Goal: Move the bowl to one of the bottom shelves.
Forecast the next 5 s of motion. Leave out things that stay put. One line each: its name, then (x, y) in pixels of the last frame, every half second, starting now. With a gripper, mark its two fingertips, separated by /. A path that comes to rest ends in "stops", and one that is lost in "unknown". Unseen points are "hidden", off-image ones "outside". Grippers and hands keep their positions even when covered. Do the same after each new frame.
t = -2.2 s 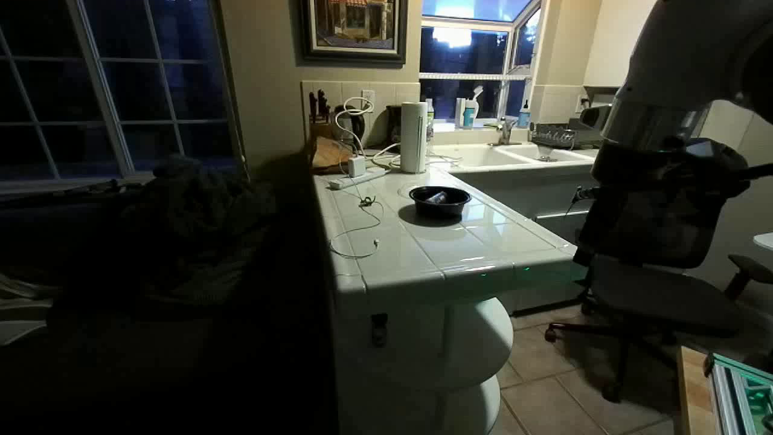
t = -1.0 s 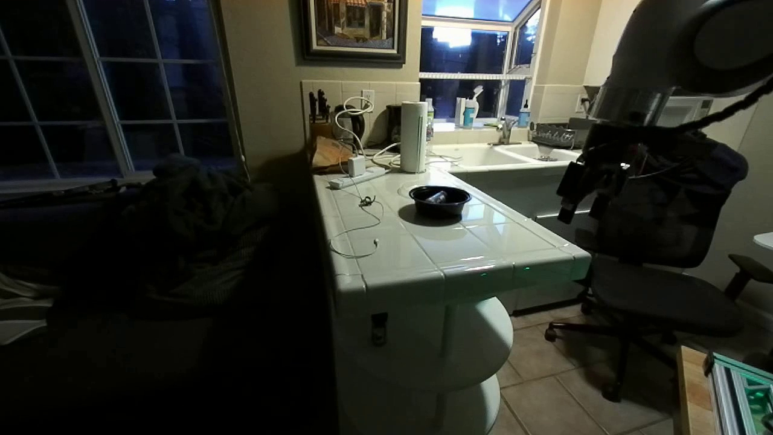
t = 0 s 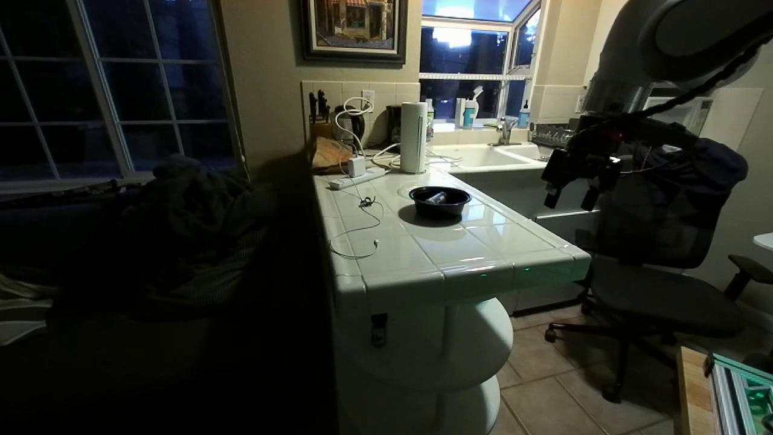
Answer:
black plastic bowl: (440, 202) (440, 202) (440, 202) (439, 202) (436, 201) (433, 201) (445, 197) (463, 191) (482, 185) (528, 189) (559, 202)
gripper: (584, 210)/(550, 208) (550, 195)/(512, 190) (515, 189)/(479, 179) (497, 192)/(465, 182) (479, 201)/(449, 191) (466, 210)/(451, 205) (458, 206)/(456, 205) (464, 196)/(462, 195) (497, 194)/(495, 192) (552, 203)/(550, 202) (580, 216)/(578, 214)

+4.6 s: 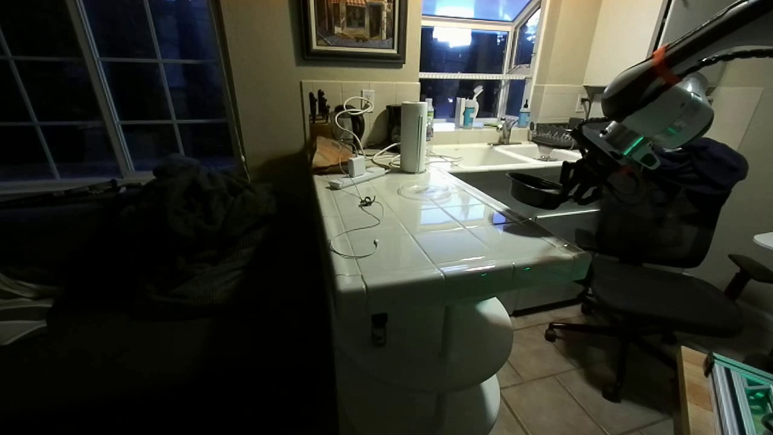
black plastic bowl: (539, 191) (564, 205) (567, 223) (564, 245) (559, 261) (561, 272) (562, 277) (557, 283) (547, 292) (538, 297) (525, 299)
gripper: (559, 206)/(557, 204) (584, 219)/(583, 217) (590, 239)/(589, 237) (572, 263)/(570, 262) (566, 265)/(564, 263) (586, 280)/(584, 278) (586, 287)/(584, 286) (577, 289)/(575, 287) (572, 299)/(570, 298) (565, 296)/(563, 295) (546, 301)/(544, 300)

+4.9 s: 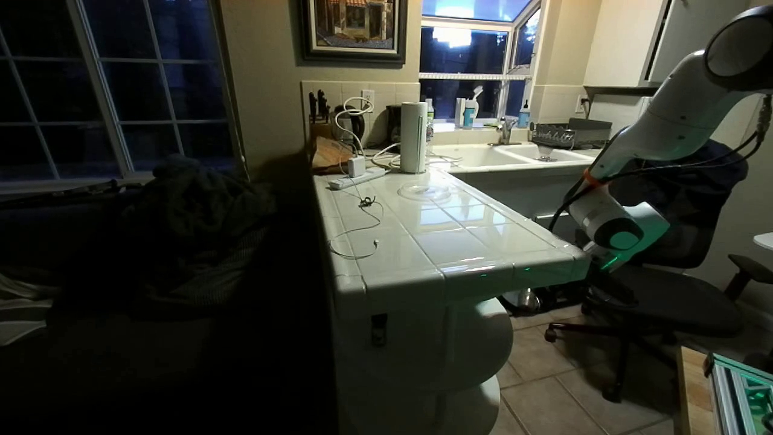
black plastic bowl: (525, 298) (522, 299) (518, 301) (512, 304) (505, 305) (497, 304) (493, 303) (491, 305) (486, 312) stops
gripper: (547, 301)/(546, 300) (544, 302)/(542, 301) (540, 301)/(538, 300) (530, 305)/(529, 304) (524, 307)/(522, 307) (515, 306)/(514, 305) (514, 305)/(513, 304) (517, 307)/(512, 304) (520, 309)/(505, 298) (529, 313)/(512, 301) (543, 311)/(527, 299)

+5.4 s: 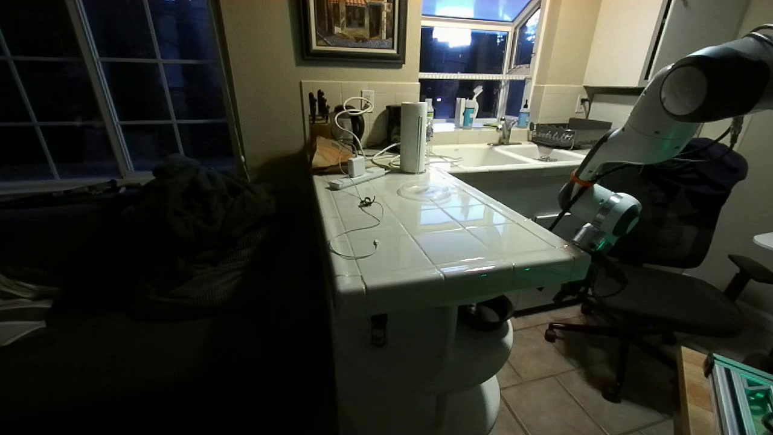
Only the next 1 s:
gripper: (555, 303)/(539, 292) (590, 279)/(575, 273) (600, 242)/(582, 239)

